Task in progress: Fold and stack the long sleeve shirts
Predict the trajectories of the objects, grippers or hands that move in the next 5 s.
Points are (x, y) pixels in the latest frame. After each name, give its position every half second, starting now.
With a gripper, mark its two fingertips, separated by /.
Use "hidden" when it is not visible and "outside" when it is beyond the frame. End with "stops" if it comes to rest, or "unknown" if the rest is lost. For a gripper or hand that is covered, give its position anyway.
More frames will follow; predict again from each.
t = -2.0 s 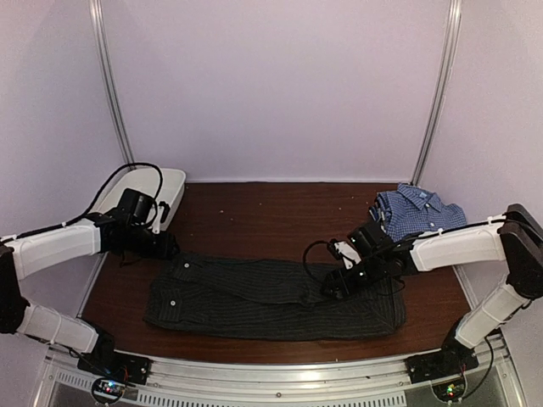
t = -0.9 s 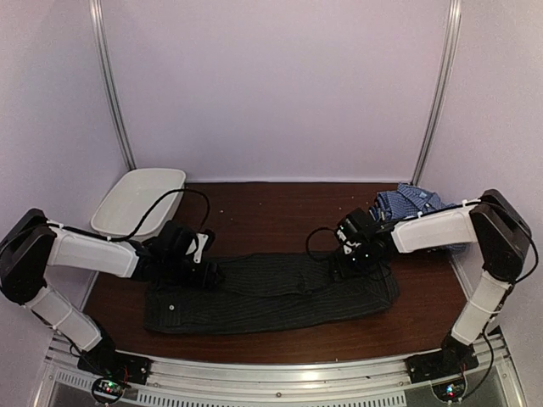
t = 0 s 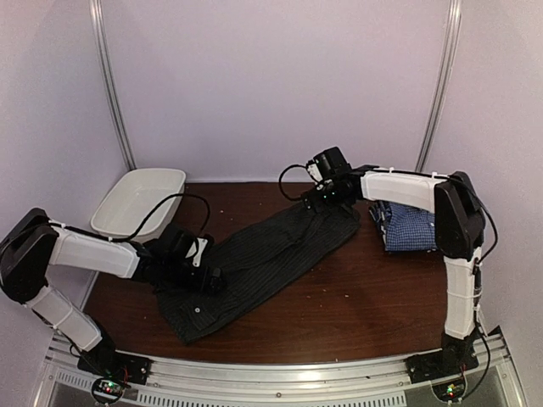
dark pinstriped long sleeve shirt: (253, 268) (278, 278) (301, 287) (296, 262) (294, 256) (294, 256) (294, 256) (296, 257) (300, 259) (302, 261) (299, 266)
robot's left gripper: (201, 279)/(227, 285) (243, 288)/(266, 300) (277, 306)/(300, 325) (260, 284)/(287, 304) (247, 284)/(271, 309) (216, 247)/(242, 265) (211, 248)/(237, 267) (222, 256)/(244, 278) (246, 296)/(257, 327) (260, 306)/(263, 341) (264, 319)/(264, 320)
robot's right gripper: (308, 205)/(332, 196) (321, 226)/(346, 220) (328, 239)/(352, 235) (308, 221)/(330, 216) (318, 222)/(341, 211) (308, 301)/(329, 277) (305, 328)/(321, 303) (311, 323)/(315, 317) (329, 323)/(329, 323) (333, 311)/(333, 311) (332, 319)/(332, 319)

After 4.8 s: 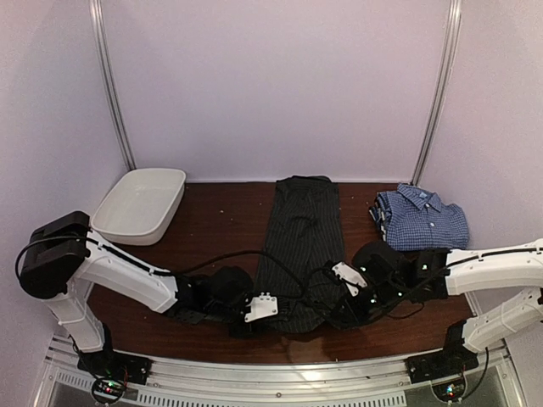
dark pinstriped long sleeve shirt: (302, 260) (294, 276) (290, 276) (291, 263) stops
robot's left gripper: (265, 310)/(266, 326) (269, 341)/(269, 341) (268, 323)/(268, 323) (258, 277)/(258, 277) (254, 265)/(258, 267) (246, 253)/(254, 256) (253, 251)/(264, 257) (277, 272)/(289, 277) (278, 268)/(292, 271) (265, 260)/(285, 265) (227, 237)/(255, 241)
robot's right gripper: (332, 316)/(332, 316) (333, 336)/(333, 336) (330, 307)/(330, 307) (318, 262)/(318, 262) (315, 252)/(327, 247) (327, 247)/(344, 244) (323, 264)/(328, 264) (329, 260)/(329, 260) (328, 261)/(333, 260) (327, 253)/(346, 248) (319, 273)/(339, 261)

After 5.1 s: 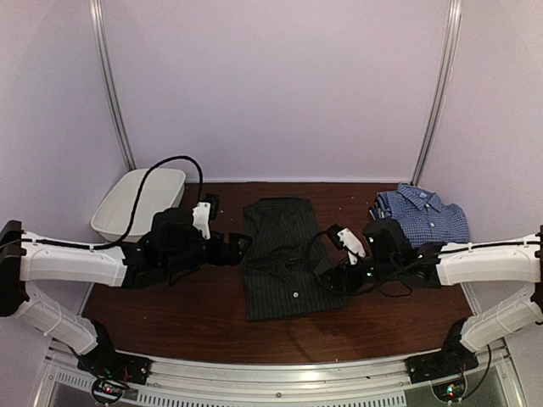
dark pinstriped long sleeve shirt: (290, 260) (289, 264) (288, 268) (288, 269) (288, 269) (292, 276) (296, 283) (298, 284) (302, 281) (302, 283) (300, 286)
robot's left gripper: (223, 235)/(251, 239) (212, 246)/(239, 255) (210, 280)/(231, 302) (206, 272)/(229, 294) (211, 275)/(232, 300) (228, 290)/(241, 323) (258, 307)/(263, 347) (255, 308)/(258, 326) (263, 314)/(263, 315) (266, 308)/(267, 309) (264, 313)/(264, 314)
robot's right gripper: (317, 280)/(336, 267) (305, 310)/(323, 297) (308, 328)/(325, 312) (305, 334)/(323, 312) (310, 330)/(314, 324) (321, 334)/(321, 334) (321, 339)/(321, 339) (324, 341)/(324, 341) (319, 338)/(332, 318) (311, 345)/(332, 313) (316, 345)/(330, 322)

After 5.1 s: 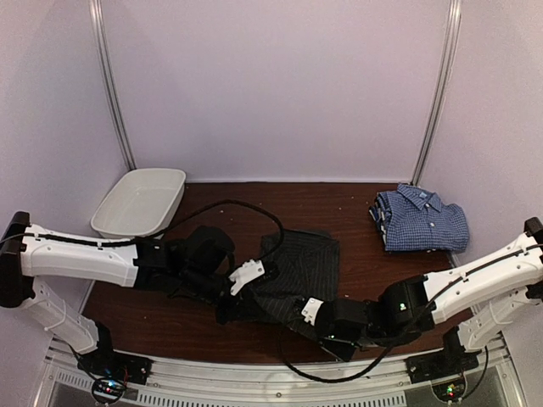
dark pinstriped long sleeve shirt: (300, 287) (293, 310) (290, 318) (290, 311) (292, 301) (293, 296) (294, 293) (295, 289) (293, 289) (282, 297) (279, 303)
robot's left gripper: (263, 315)/(263, 316) (251, 344)/(251, 345) (249, 332)/(249, 332) (261, 296)/(261, 296) (261, 279)/(264, 281) (270, 271)/(270, 272) (272, 263)/(272, 263) (273, 261)/(273, 261) (272, 261)/(272, 261) (249, 276)/(249, 276) (250, 271)/(250, 271)
robot's right gripper: (319, 340)/(326, 328) (316, 361)/(316, 360) (318, 327)/(320, 323) (319, 310)/(322, 307) (325, 291)/(325, 291) (327, 288)/(328, 287) (326, 290)/(336, 288) (320, 296)/(330, 288) (320, 298)/(320, 298) (306, 327)/(306, 327) (307, 316)/(307, 316)

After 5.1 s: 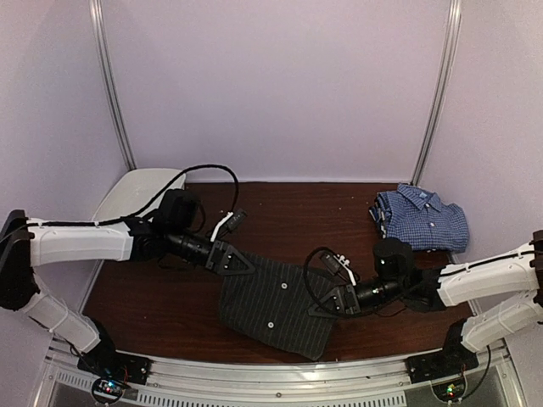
robot's left gripper: (253, 270)/(253, 270) (266, 261)/(266, 261) (268, 259)/(273, 259) (259, 248)/(266, 250) (243, 244)/(252, 247) (255, 297)/(263, 302) (251, 284)/(261, 289) (254, 300)/(264, 310) (252, 304)/(274, 332) (246, 311)/(266, 341) (242, 312)/(263, 341)
robot's right gripper: (309, 312)/(309, 312) (317, 296)/(318, 297) (324, 288)/(329, 290) (338, 289)/(349, 289) (328, 283)/(340, 280) (310, 304)/(321, 300) (309, 287)/(329, 279) (298, 267)/(317, 261) (294, 274)/(309, 270) (294, 284)/(302, 281) (291, 298)/(293, 298)

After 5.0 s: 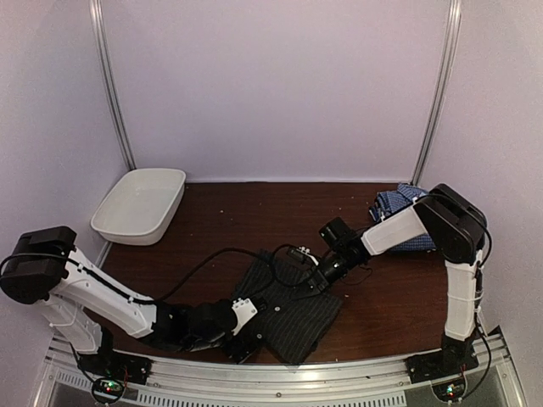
dark pinstriped long sleeve shirt: (285, 307) (334, 252) (329, 258) (323, 264) (319, 269) (319, 269) (319, 269) (319, 269) (319, 269) (319, 269) (304, 272)
robot's left gripper: (242, 311)/(263, 341) (224, 276)/(254, 301) (200, 246)/(234, 261) (185, 247)/(219, 258) (170, 242)/(206, 250) (179, 243)/(214, 252) (183, 245)/(218, 255) (181, 246)/(215, 256) (177, 244)/(211, 252) (180, 245)/(214, 254) (185, 249)/(219, 259)
robot's right gripper: (292, 298)/(293, 298) (341, 242)/(342, 242) (379, 215)/(381, 214) (310, 259)/(319, 252) (269, 296)/(295, 274) (309, 247)/(338, 237) (287, 268)/(300, 263) (268, 281)/(278, 276) (285, 246)/(304, 238) (332, 258)/(354, 255) (321, 288)/(341, 287)

